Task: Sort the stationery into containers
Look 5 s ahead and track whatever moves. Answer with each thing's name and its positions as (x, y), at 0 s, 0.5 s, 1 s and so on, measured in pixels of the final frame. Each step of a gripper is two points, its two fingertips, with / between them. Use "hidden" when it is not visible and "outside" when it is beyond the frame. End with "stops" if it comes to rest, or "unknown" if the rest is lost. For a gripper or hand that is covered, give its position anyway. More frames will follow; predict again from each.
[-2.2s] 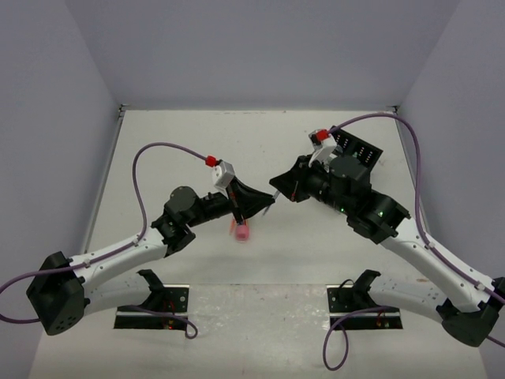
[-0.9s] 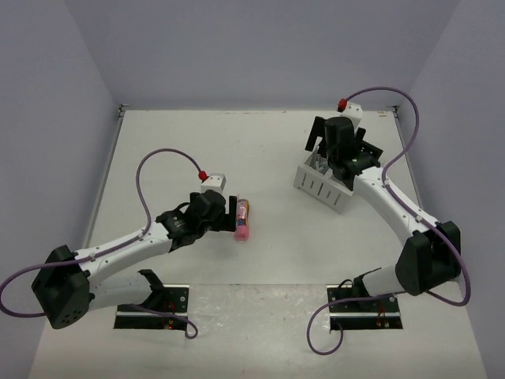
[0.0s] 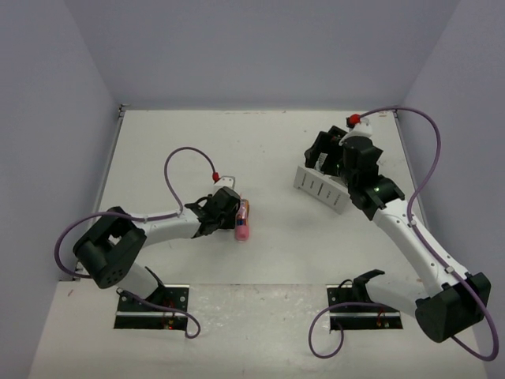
thin orange pen: (234, 215) (233, 214) (215, 202) (237, 194) (284, 165) hidden hidden (308, 162) stops
pink-capped colorful tube: (242, 220) (242, 220) (242, 220) (242, 220) (242, 220) (242, 220) (242, 220) (242, 220) (241, 219) (250, 216) (266, 221)
robot's left gripper: (221, 218)/(232, 219) (224, 212)/(224, 212) (215, 209)/(215, 209) (238, 207)/(238, 207) (220, 196)/(243, 199) (210, 206)/(235, 208) (214, 209)/(238, 209) (228, 224)/(250, 226) (240, 220)/(251, 221) (247, 217)/(257, 221) (265, 220)/(272, 226)
robot's right gripper: (307, 152)/(334, 157) (305, 152)/(331, 156) (258, 177)/(277, 174) (232, 189)/(243, 187) (271, 160)/(272, 160) (337, 132)/(338, 132) (315, 141)/(343, 148) (315, 152)/(344, 158) (301, 170)/(328, 172) (279, 190)/(298, 191) (262, 204)/(274, 210)

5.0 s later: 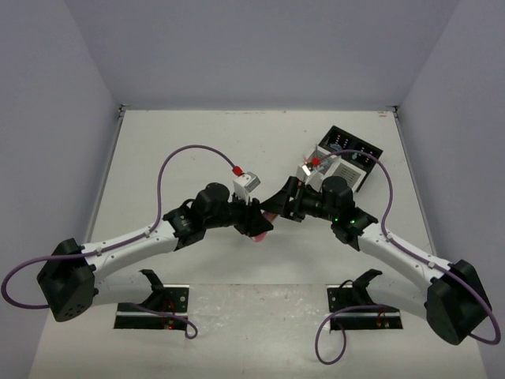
pink-capped colorful tube: (267, 222) (267, 222) (274, 216) (278, 210) (282, 204) (284, 192) (299, 168) (324, 163) (338, 168) (344, 174) (345, 175)
robot's left gripper: (265, 220)/(272, 226) (265, 220)/(273, 226) (260, 213)/(276, 227) (275, 209)/(281, 221) (278, 208)/(282, 215) (273, 196)/(280, 203) (289, 163)/(299, 170) (327, 156)/(336, 165) (334, 163)/(342, 173) (333, 170)/(344, 184) (313, 145)/(339, 164)
robot's right gripper: (260, 205)/(272, 211) (261, 207)/(266, 211) (273, 202)/(275, 207) (285, 195)/(283, 199) (288, 192)/(286, 196) (290, 192)/(291, 198) (359, 184)/(365, 194) (395, 200)/(410, 212) (401, 205)/(418, 216) (401, 207)/(418, 218) (384, 201)/(407, 211)

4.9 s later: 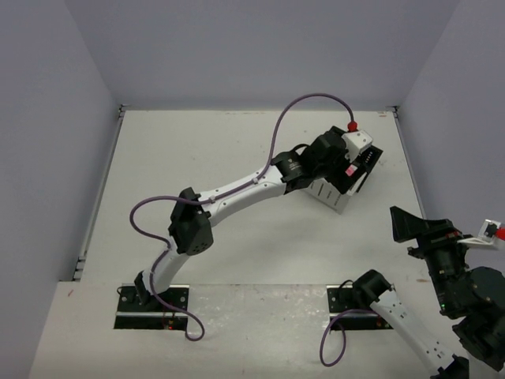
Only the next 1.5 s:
robot's left gripper: (334, 158)/(354, 180) (164, 150)/(195, 142) (125, 194)/(156, 182) (134, 200)/(165, 190)
robot's right gripper: (394, 205)/(414, 216) (362, 189)/(395, 196) (366, 195)/(398, 201) (361, 196)/(392, 202)

